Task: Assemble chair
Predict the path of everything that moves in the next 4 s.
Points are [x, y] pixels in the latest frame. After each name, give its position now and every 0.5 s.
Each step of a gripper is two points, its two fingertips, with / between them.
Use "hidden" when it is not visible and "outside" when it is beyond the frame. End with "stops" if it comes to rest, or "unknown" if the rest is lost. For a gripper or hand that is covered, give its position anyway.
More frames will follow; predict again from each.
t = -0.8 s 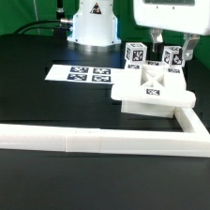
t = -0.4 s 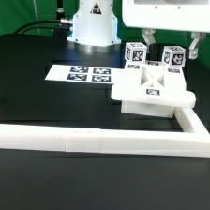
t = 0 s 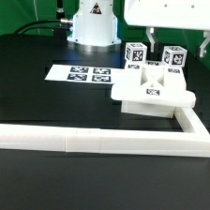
white chair assembly: [153, 84] [153, 84] [148, 83] [148, 83] [142, 82] [140, 79] [140, 75] stops
white tagged cube nut: [174, 56] [174, 56] [172, 56] [171, 56] [170, 56] [168, 56] [167, 55] stops
gripper: [160, 53]/[196, 56] [156, 54]/[193, 56] [164, 55]/[180, 55] [164, 55]/[180, 55] [164, 55]/[180, 56] [163, 54]/[178, 56] [163, 53]/[175, 56] [157, 53]/[180, 58] [156, 52]/[183, 59]

